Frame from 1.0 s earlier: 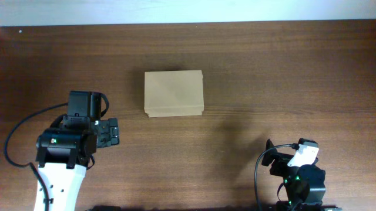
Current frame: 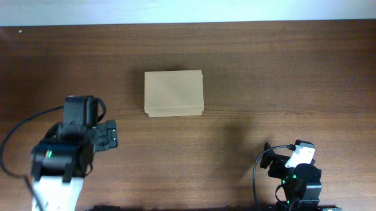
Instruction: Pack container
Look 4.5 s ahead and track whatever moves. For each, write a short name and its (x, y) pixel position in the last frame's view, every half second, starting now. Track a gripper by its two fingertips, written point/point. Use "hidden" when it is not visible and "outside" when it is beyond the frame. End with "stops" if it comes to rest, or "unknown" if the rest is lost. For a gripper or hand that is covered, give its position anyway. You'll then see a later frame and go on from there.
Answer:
robot's left gripper: (70, 137)/(107, 131) (44, 135)/(87, 123) (52, 125)/(90, 112) (72, 130)/(105, 119) (79, 136)/(110, 125) stops

